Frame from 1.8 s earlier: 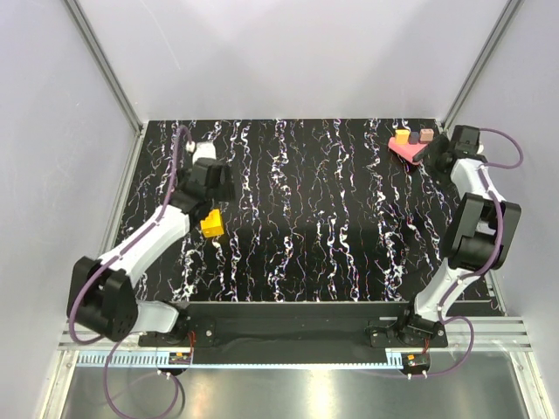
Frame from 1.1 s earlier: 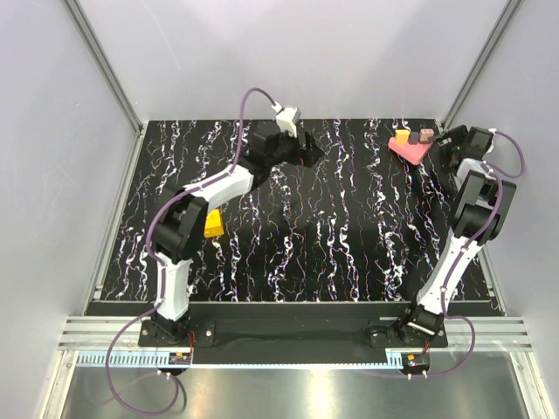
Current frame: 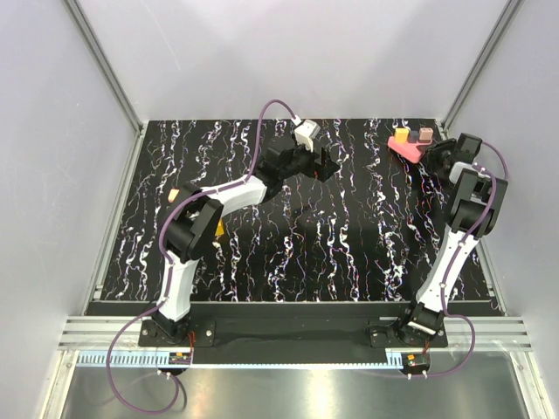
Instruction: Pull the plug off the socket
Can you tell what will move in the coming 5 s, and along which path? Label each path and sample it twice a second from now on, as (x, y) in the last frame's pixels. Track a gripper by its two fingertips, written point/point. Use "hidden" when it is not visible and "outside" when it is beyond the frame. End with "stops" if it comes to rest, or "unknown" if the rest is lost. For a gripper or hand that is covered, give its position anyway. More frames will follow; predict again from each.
pink triangular power socket: (409, 148) (403, 168) (385, 199) (379, 210) stops
small yellow plug: (401, 134) (394, 154) (375, 184) (369, 197) stops
dark grey plug: (413, 136) (406, 155) (388, 185) (382, 196) stops
dusty pink plug: (425, 134) (419, 153) (401, 181) (394, 190) stops
robot's left gripper: (319, 156)/(338, 166) (322, 157)/(341, 168) (334, 165)/(352, 178) (346, 178)/(359, 196) (359, 182)/(370, 198) (363, 183)/(373, 195) (362, 186)/(372, 195) (361, 189)/(370, 195) (363, 191)/(370, 196) (364, 195)/(371, 200) (366, 197)/(371, 200)
robot's right gripper: (418, 148)/(420, 157) (412, 166)/(414, 175) (396, 198)/(399, 206) (391, 209)/(395, 217) stops

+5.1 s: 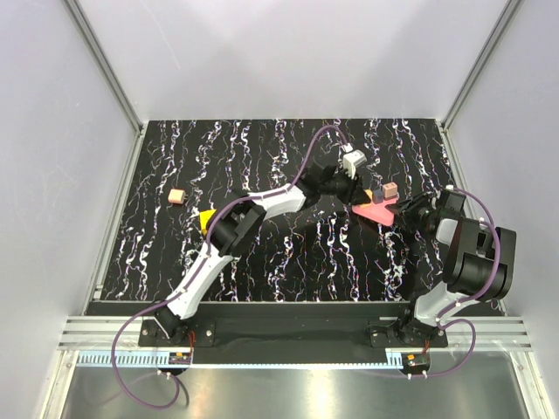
small yellow plug: (366, 197) (364, 199) (366, 199) (364, 200) (365, 198) (365, 196) (364, 196) (367, 190) (370, 181) (359, 179) (335, 176)
robot's left gripper: (366, 197)/(370, 201) (365, 199)/(369, 203) (366, 198)/(371, 202) (364, 200)/(368, 205) (366, 195)/(371, 199) (365, 195)/(370, 199) (364, 194)/(369, 197) (365, 194)/(370, 198) (375, 174)/(380, 178) (360, 177)/(365, 181) (335, 175)/(340, 176)

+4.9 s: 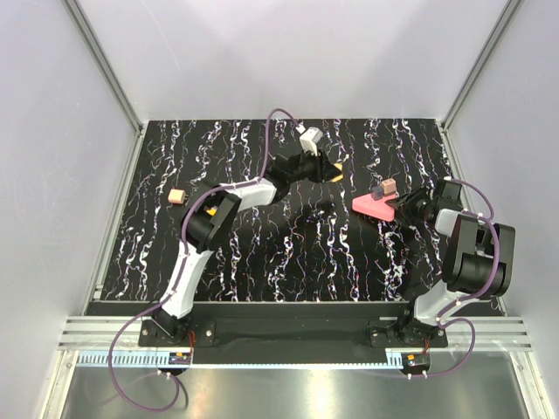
small yellow plug: (335, 172) (335, 192) (335, 194) (335, 194) (335, 194) (335, 194) (335, 195) (335, 198) hidden hidden hidden
robot's left gripper: (335, 171)/(340, 172) (330, 184)/(342, 185) (320, 181)/(339, 184) (369, 173)/(379, 183) (370, 179)/(383, 191) (373, 179)/(384, 188) (349, 182)/(362, 183) (331, 187)/(350, 189) (326, 192)/(346, 200) (321, 193)/(332, 198) (283, 192)/(295, 192)

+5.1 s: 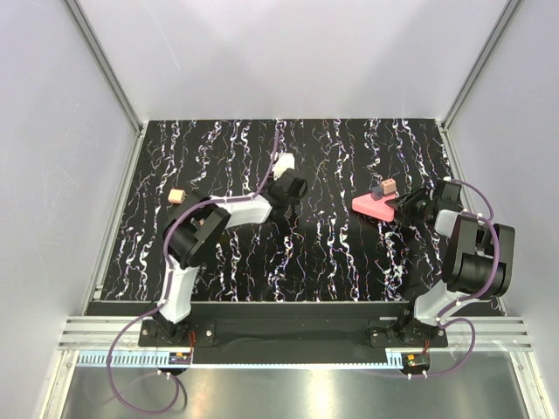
robot's left gripper: (279, 194)/(291, 194) (270, 199)/(296, 198) (368, 154)/(385, 170) (367, 184)/(381, 196) (370, 188)/(382, 195) (374, 187)/(384, 192) (373, 189)/(383, 194) (375, 190)/(380, 193) (375, 191)/(380, 194) (372, 191)/(377, 195) (370, 192)/(375, 196)

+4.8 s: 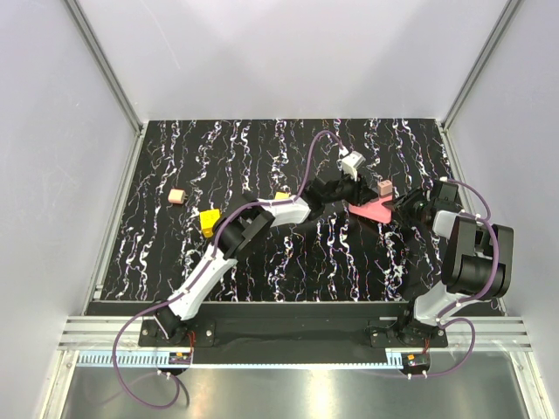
dark grey plug: (373, 195) (370, 196) (369, 196) (368, 193) (365, 164) (338, 173) (288, 202) (276, 220) (279, 220) stops
robot's left gripper: (372, 191)/(377, 194) (368, 193)/(374, 197) (368, 193)/(373, 196) (366, 190)/(371, 192) (364, 162)/(369, 163) (340, 173)/(346, 175) (280, 201)/(286, 198) (268, 221)/(273, 215) (275, 222)/(278, 215) (270, 224)/(285, 205) (303, 182)/(327, 179)

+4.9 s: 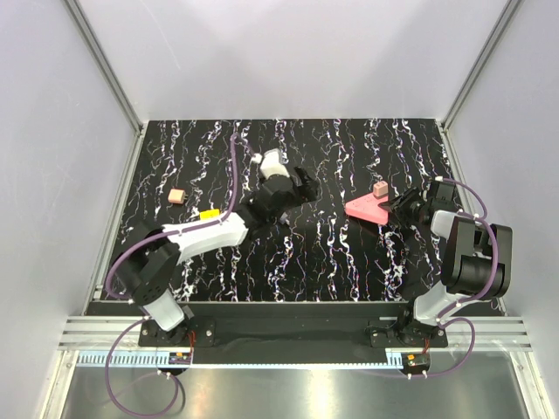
robot's left gripper: (293, 189)/(317, 184) (358, 161)/(374, 169) (362, 185)/(377, 194) (368, 184)/(380, 189) (371, 182)/(382, 186) (374, 186)/(384, 190) (377, 186)/(382, 187) (375, 187)/(381, 190) (375, 186)/(382, 189) (373, 184)/(379, 186) (370, 183)/(375, 184)

